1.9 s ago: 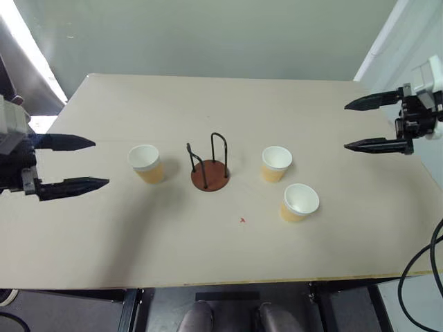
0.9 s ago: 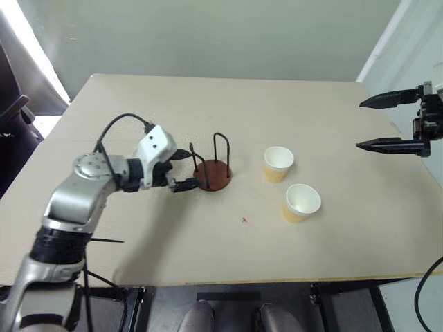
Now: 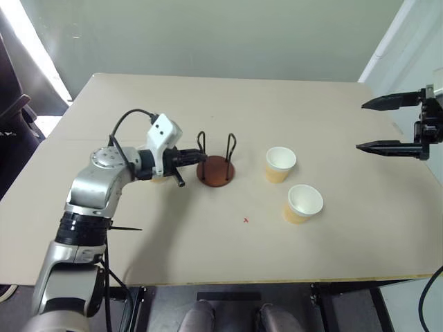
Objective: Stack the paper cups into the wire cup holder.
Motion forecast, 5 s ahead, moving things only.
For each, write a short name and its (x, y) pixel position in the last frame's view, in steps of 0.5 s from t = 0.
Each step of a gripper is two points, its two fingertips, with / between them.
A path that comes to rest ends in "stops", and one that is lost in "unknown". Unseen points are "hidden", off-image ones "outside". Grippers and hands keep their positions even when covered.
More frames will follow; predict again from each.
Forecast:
wire cup holder with wooden base: (216, 163) (236, 191) (248, 216) (251, 217) (245, 220) stops
tan and white paper cup: (300, 203) (300, 203) (300, 203) (300, 203) (300, 203) (300, 203) (300, 203) (296, 200) (276, 147) (250, 180) (252, 187)
left gripper: (205, 154)/(207, 157) (218, 176)/(220, 179) (234, 204)/(236, 207) (238, 209)/(240, 212) (210, 208)/(220, 230) (161, 169)/(174, 205) (156, 165)/(168, 203) (158, 166)/(171, 202) (161, 169)/(173, 204) (164, 169)/(176, 204) (165, 170)/(178, 205)
right gripper: (361, 107)/(356, 146) (361, 107)/(356, 147) (349, 119)/(352, 161) (324, 151)/(336, 195) (316, 173)/(329, 215) (304, 190)/(319, 229) (299, 209)/(307, 227) (300, 204)/(301, 212) (300, 143)/(296, 156) (264, 185)/(264, 194) (265, 189)/(266, 197)

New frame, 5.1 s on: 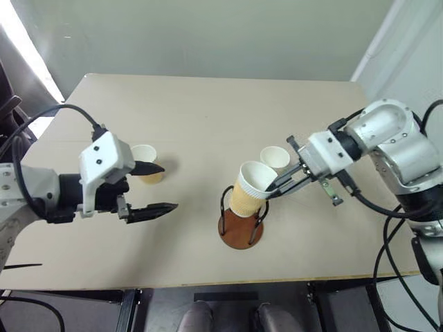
tan and white paper cup: (253, 188) (241, 214) stops
tan and white paper cup: (276, 164) (276, 164) (276, 164) (276, 164) (277, 159) (260, 149) (246, 181) (243, 190) (246, 194) (243, 207) (242, 210)
left gripper: (165, 170)/(179, 205) (166, 171)/(179, 206) (160, 136)/(178, 176) (159, 142)/(176, 182) (161, 145)/(178, 185) (159, 156)/(177, 191) (164, 169)/(183, 205) (175, 197)/(185, 243) (179, 194)/(189, 239) (160, 175)/(174, 216) (132, 143)/(152, 175)
right gripper: (265, 190)/(267, 198) (259, 165)/(278, 199) (278, 147)/(284, 178) (271, 163)/(278, 185) (278, 160)/(273, 172) (278, 145)/(264, 167) (261, 177)/(252, 198) (253, 189)/(247, 207) (254, 196)/(251, 211) (251, 163)/(266, 197) (307, 119)/(312, 150)

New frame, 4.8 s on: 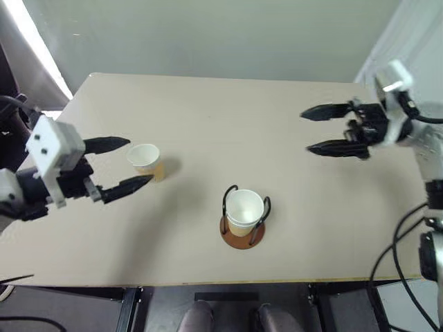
tan and white paper cup: (147, 164) (147, 164) (142, 163) (154, 152) (202, 164) (247, 182) (247, 185) (247, 188) (244, 194) (242, 203) (241, 206)
left gripper: (131, 141)/(154, 176) (133, 146)/(149, 173) (142, 164)/(148, 173) (157, 158)/(163, 162) (199, 167)/(205, 176) (238, 182)/(244, 196) (239, 186)/(243, 200) (239, 189)/(243, 203) (221, 177)/(223, 195) (192, 154)/(194, 181) (156, 155)/(161, 184)
right gripper: (300, 116)/(306, 148) (319, 125)/(320, 154) (323, 141)/(322, 171) (325, 139)/(327, 174) (317, 168)/(328, 213) (310, 199)/(327, 250) (325, 190)/(330, 237) (340, 182)/(333, 223) (339, 175)/(332, 213) (337, 169)/(333, 205) (339, 160)/(336, 194)

